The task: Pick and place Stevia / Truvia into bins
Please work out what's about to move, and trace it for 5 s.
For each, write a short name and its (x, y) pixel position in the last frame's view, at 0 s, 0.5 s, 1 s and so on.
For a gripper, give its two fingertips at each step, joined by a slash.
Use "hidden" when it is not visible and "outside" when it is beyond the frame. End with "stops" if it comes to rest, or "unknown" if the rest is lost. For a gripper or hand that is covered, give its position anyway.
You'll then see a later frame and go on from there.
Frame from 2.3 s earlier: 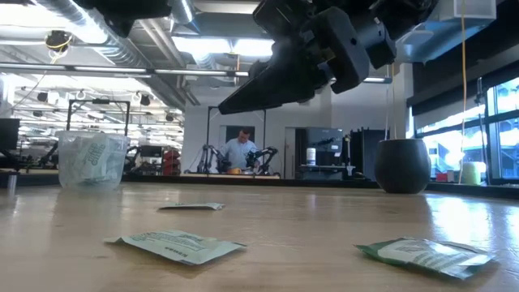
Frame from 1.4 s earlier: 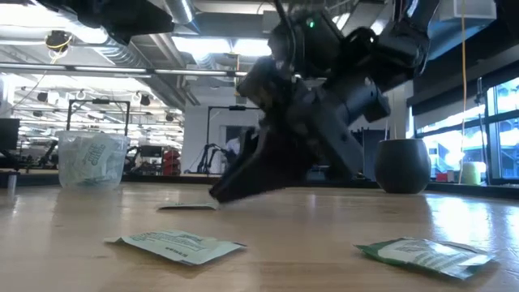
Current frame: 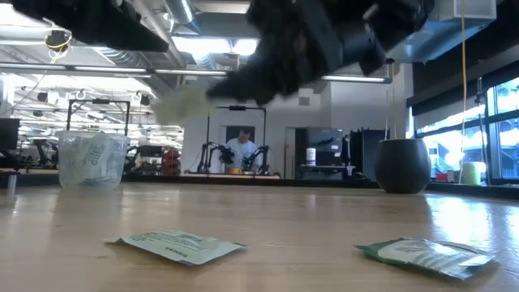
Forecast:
pale green Stevia packet: (183, 105) (178, 16) (178, 16) (177, 15) (177, 17) (165, 41) (106, 106) (87, 130) (90, 140) stops
robot's left gripper: (167, 46)/(163, 44) (172, 46)/(161, 45) (185, 17)/(177, 12) outside outside (163, 27)/(162, 26) (97, 102)/(97, 102) (86, 129)/(86, 130) (88, 129)/(88, 132) (89, 122)/(89, 125) (159, 77)/(156, 71)
robot's right gripper: (208, 100)/(208, 100) outside outside outside outside (239, 51)/(233, 62) (241, 52)/(234, 63) (241, 53)/(234, 64) (263, 60)/(248, 73) (271, 62)/(254, 76) (253, 78)/(228, 88)

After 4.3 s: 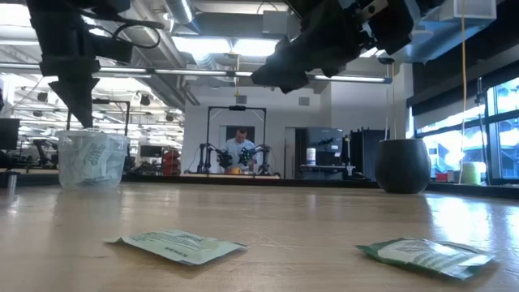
pale green Stevia packet: (176, 246) (176, 246) (176, 246) (174, 243) (178, 213) (192, 150) (206, 87) (213, 43) (212, 37) (211, 32) (208, 29)
robot's left gripper: (89, 125)/(90, 127) (127, 107)/(126, 105) (174, 57)/(170, 50) (173, 58)/(170, 50) (171, 59)/(168, 50) (171, 58)/(167, 50) (188, 53)/(187, 42) (206, 57)/(210, 45) (211, 54)/(214, 40) (216, 48)/(218, 34) (218, 41)/(220, 33)
robot's right gripper: (272, 64)/(254, 78) (267, 67)/(245, 79) (212, 92)/(186, 100) (166, 232)/(146, 221) (164, 232)/(161, 230) (202, 112)/(200, 113) (230, 35)/(230, 34) (227, 38)/(227, 38) (225, 35)/(225, 34) (220, 29)/(221, 29) (220, 25)/(220, 24)

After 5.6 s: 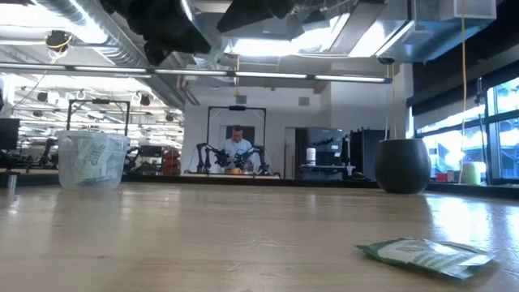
pale green Stevia packet: (208, 41) (168, 65) (131, 95) (105, 119) (94, 134) (88, 143) stops
robot's left gripper: (209, 51)/(209, 51) (168, 74)/(168, 74) (105, 103)/(105, 103) (98, 125)/(98, 125) (85, 135)/(84, 136) (100, 112)/(97, 116) (166, 66)/(164, 60) (182, 35)/(177, 25) (184, 34)/(179, 24) (183, 34)/(179, 24) (183, 42)/(179, 32)
robot's right gripper: (221, 29)/(223, 27) (245, 67)/(248, 63) (268, 84)/(267, 85) (267, 84)/(265, 83) (260, 79)/(260, 80) (293, 77)/(288, 87) (330, 86)/(313, 98) (419, 180)/(389, 179) (423, 228)/(391, 221) (439, 272)/(402, 257) (443, 278)/(406, 262)

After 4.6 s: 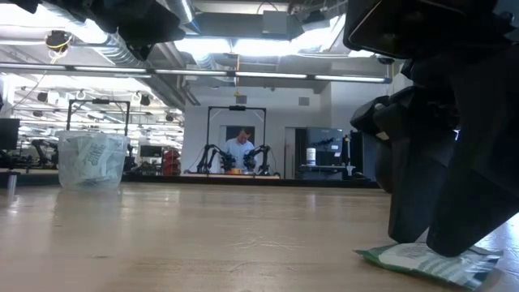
green and white Truvia packet: (431, 263) (431, 260) (431, 254) (440, 225) (459, 137) (496, 61) hidden hidden hidden hidden hidden
robot's left gripper: (184, 35)/(179, 24) (185, 45)/(180, 36) (188, 53)/(185, 45) (187, 53)/(185, 45) (186, 52)/(182, 44) (184, 55)/(180, 47) (182, 60)/(178, 52) (182, 60)/(178, 52) (182, 58)/(178, 50) (177, 55)/(170, 46) (175, 25)/(167, 12)
robot's right gripper: (441, 274)/(404, 259) (441, 277)/(408, 263) (429, 267)/(417, 262) (427, 219)/(416, 216) (432, 121)/(423, 123) outside outside outside outside outside (473, 37)/(463, 48)

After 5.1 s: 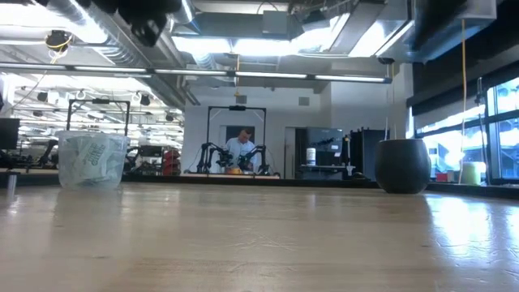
robot's left gripper: (179, 8)/outside outside outside (127, 18)/(126, 16) (136, 47)/(135, 45) (140, 63)/(139, 62) stops
robot's right gripper: (427, 43)/(421, 52) outside/(361, 2) (389, 31)/(380, 42) (408, 39)/(400, 50) (413, 73)/(404, 82) stops

